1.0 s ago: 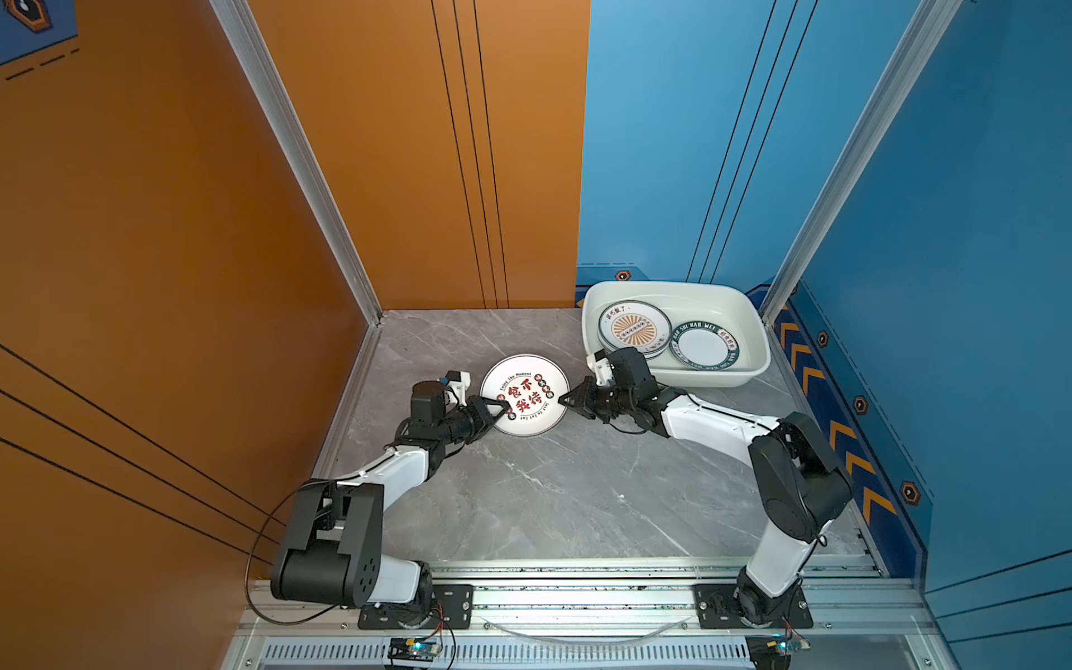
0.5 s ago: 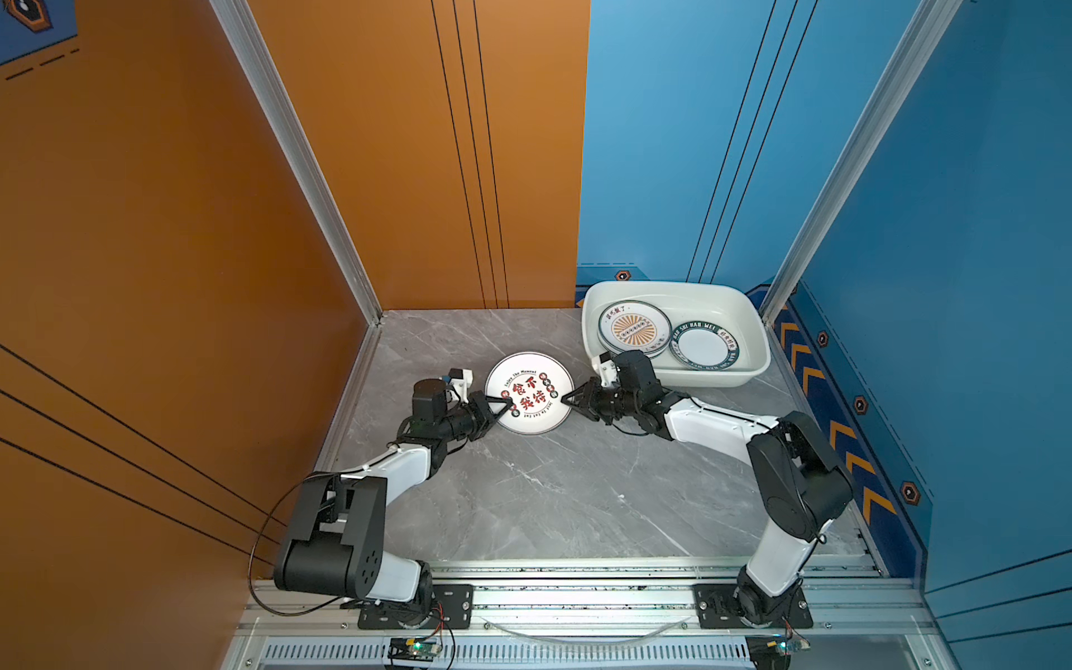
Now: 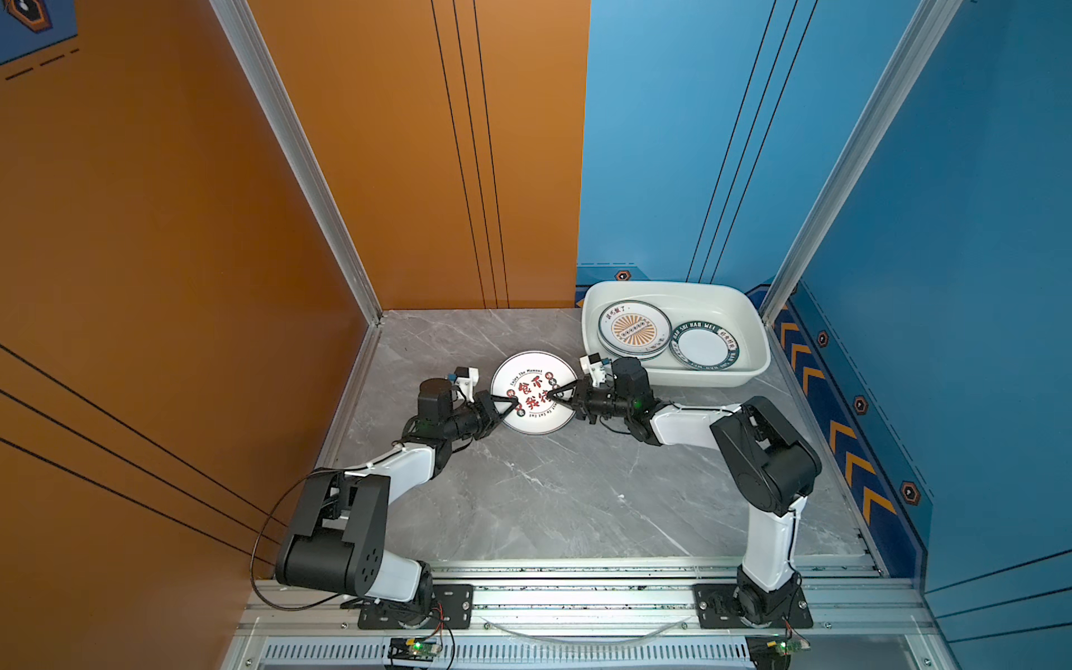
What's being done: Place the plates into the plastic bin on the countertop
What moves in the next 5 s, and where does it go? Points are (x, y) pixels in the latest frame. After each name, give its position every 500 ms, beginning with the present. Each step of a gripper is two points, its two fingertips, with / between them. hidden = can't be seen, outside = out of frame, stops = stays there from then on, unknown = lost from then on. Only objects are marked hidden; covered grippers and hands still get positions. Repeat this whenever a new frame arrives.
white plate with red characters: (534, 392) (543, 387) (582, 362) (642, 318) (652, 313) (649, 322) stops
robot's right gripper: (547, 396)/(550, 400) (552, 395)/(553, 398) (591, 369)/(593, 371) (665, 312)/(668, 315) (662, 320)/(664, 323) (659, 330)/(660, 333) (657, 323)/(661, 331) (660, 331)/(666, 340) (660, 332)/(667, 341) (665, 335)/(673, 344) (669, 339)/(678, 348)

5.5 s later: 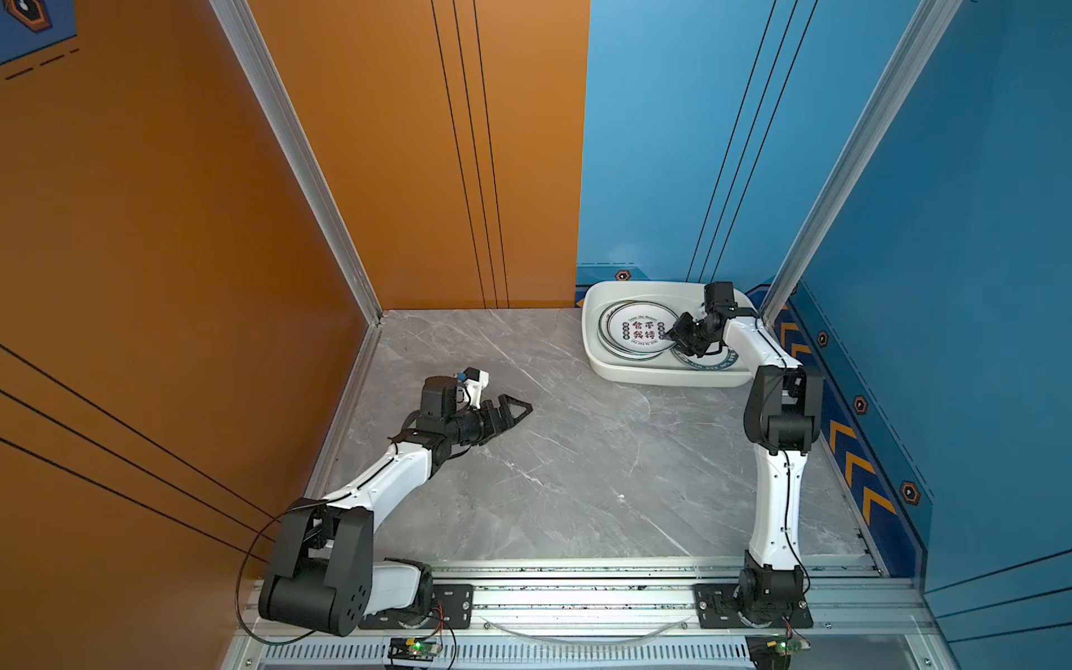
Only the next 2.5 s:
robot's left gripper: (509, 422)/(531, 408) (509, 423)/(531, 409) (509, 423)/(531, 409) (504, 423)/(528, 409) (466, 397)/(501, 387) (422, 414)/(464, 407)
robot's right gripper: (664, 337)/(672, 345) (657, 338)/(665, 346) (649, 336)/(657, 344) (666, 325)/(683, 337) (701, 352)/(743, 366) (714, 423)/(758, 432)

